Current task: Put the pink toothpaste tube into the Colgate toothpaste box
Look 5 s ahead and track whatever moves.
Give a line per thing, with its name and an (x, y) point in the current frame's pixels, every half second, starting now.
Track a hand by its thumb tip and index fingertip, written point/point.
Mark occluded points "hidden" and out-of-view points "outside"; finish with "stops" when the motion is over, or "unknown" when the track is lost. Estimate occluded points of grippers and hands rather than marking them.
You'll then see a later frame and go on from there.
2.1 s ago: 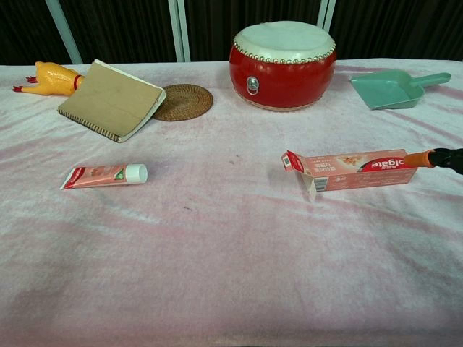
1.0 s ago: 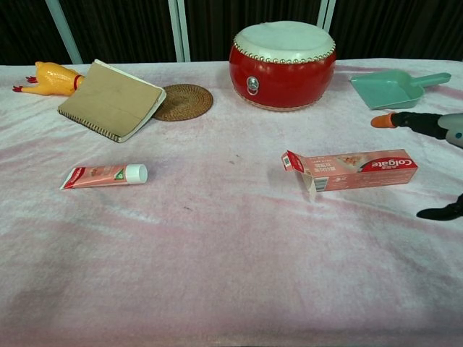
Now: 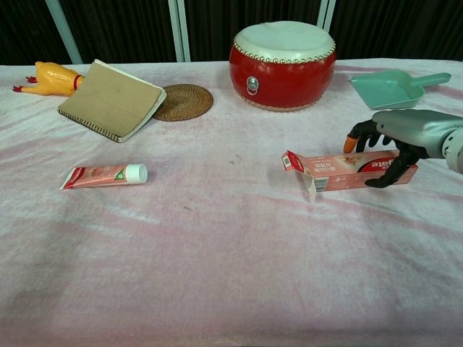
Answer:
pink toothpaste tube: (106, 176) (106, 176) (106, 176) (106, 176) (106, 176) (106, 175) (113, 162) (147, 103) (188, 53) (217, 39) (238, 42)
Colgate toothpaste box: (356, 171) (361, 161) (367, 144) (381, 138) (384, 135) (384, 135) (384, 134) (377, 124) (363, 114) (353, 109) (348, 102)
left robot hand: outside outside (0, 123)/(17, 78) (69, 178)/(89, 142) (84, 180)/(102, 155) (90, 187)/(106, 164) (102, 169)/(114, 151) (135, 108)/(149, 90) (173, 56)/(191, 39) (202, 42)/(220, 24) (221, 43)/(240, 24)
right robot hand: (367, 183)/(347, 150) (370, 171)/(358, 145) (375, 154)/(365, 127) (387, 147)/(378, 120) (390, 145)/(381, 117) (390, 144)/(382, 116) (390, 144)/(382, 115) (383, 133)/(377, 103) (370, 124)/(366, 93) (360, 118)/(359, 87) (355, 111)/(355, 80)

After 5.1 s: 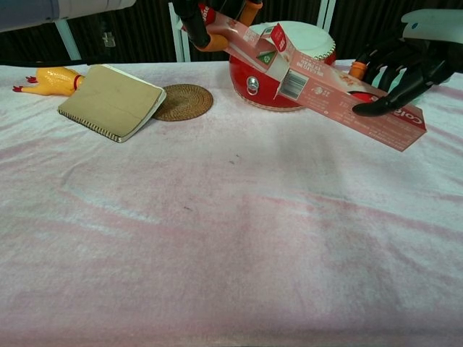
pink toothpaste tube: (242, 42) (250, 35) (251, 35) (262, 25) hidden hidden hidden hidden hidden hidden hidden
Colgate toothpaste box: (347, 100) (347, 99) (347, 98) (343, 81) (341, 59) (359, 40) (386, 24) hidden hidden (446, 29) (446, 95)
left robot hand: (225, 43)/(244, 24) (234, 33)/(253, 17) (234, 33)/(254, 17) (249, 27)/(268, 11) (272, 9)/(290, 2) outside outside outside outside outside outside
right robot hand: (354, 109)/(354, 78) (353, 108)/(354, 77) (354, 108)/(356, 76) (349, 91)/(352, 61) (347, 70)/(354, 38) (359, 48)/(375, 16) (384, 30)/(403, 2) outside outside outside (434, 65)/(443, 43)

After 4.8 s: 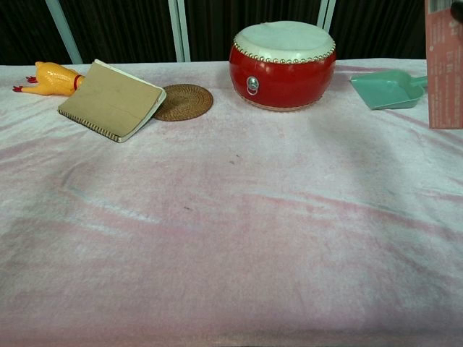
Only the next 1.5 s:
Colgate toothpaste box: (450, 56) (433, 142) (402, 173) (402, 173)
right robot hand: (453, 10)/(462, 0) (407, 131)/(412, 88) (389, 168)/(381, 94) (458, 158)/(443, 70)

